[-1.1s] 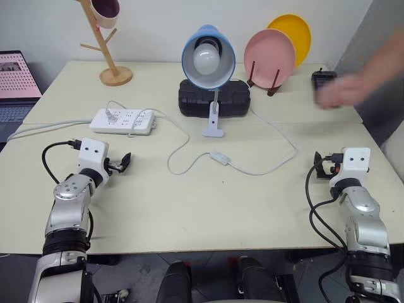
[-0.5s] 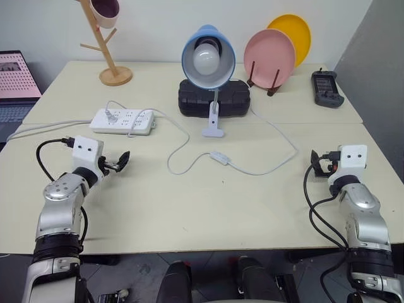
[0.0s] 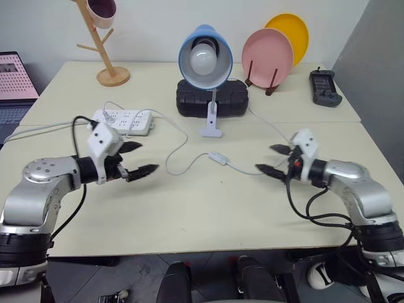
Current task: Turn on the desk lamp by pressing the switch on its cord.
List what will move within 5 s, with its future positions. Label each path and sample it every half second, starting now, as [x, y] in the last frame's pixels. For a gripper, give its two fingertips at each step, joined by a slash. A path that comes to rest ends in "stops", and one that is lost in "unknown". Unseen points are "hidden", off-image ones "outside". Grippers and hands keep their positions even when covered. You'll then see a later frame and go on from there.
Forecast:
white inline cord switch: [219, 158] [218, 158] [217, 159] [216, 154] [218, 130] [216, 131] [213, 135] [210, 137] [210, 138] [209, 145] [217, 160]
left gripper: [143, 145]/[160, 165] [154, 149]/[168, 171] [157, 149]/[171, 173] [166, 152]/[179, 173] [192, 160]/[204, 165] [214, 141]/[217, 137] [213, 140]/[216, 135] [211, 139]/[214, 134] [209, 140]/[211, 134] [194, 144]/[200, 143] [165, 156]/[183, 175]
right gripper: [254, 165]/[269, 147] [237, 169]/[248, 154] [225, 167]/[234, 156] [216, 160]/[223, 152] [218, 138]/[226, 128] [217, 140]/[223, 129] [213, 144]/[220, 133] [210, 146]/[218, 135] [209, 147]/[217, 136] [209, 153]/[217, 143] [218, 167]/[223, 157]

